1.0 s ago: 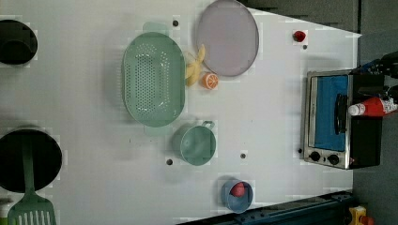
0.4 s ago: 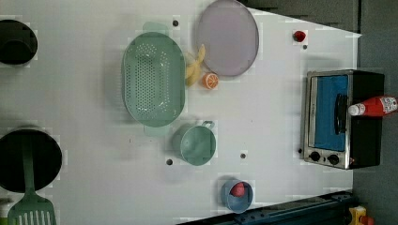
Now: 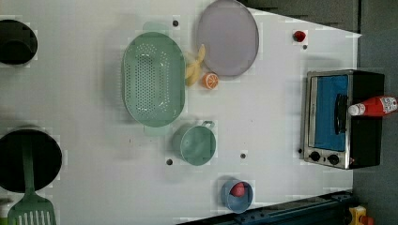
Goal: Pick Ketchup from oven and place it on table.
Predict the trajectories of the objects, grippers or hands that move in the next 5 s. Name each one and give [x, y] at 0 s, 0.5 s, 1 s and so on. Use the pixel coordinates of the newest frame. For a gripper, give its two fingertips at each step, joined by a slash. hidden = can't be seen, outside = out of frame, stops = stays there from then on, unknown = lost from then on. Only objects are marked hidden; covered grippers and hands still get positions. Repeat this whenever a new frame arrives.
red ketchup bottle: [377, 106] [377, 106] [377, 106] [375, 105] [373, 103] [380, 105] [394, 110] hidden [371, 98] [311, 115] [276, 118]
black robot gripper: outside outside outside outside [377, 91]/[374, 117] [380, 93]/[377, 117] outside outside outside [295, 105]/[312, 124] [265, 110]/[278, 127]

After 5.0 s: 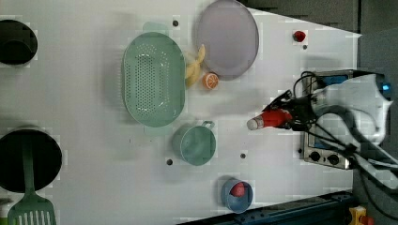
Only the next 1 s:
red ketchup bottle: [274, 119] [255, 122] [255, 122]
black robot gripper: [262, 111]/[275, 127] [251, 111]/[266, 131] [280, 93]/[296, 116]

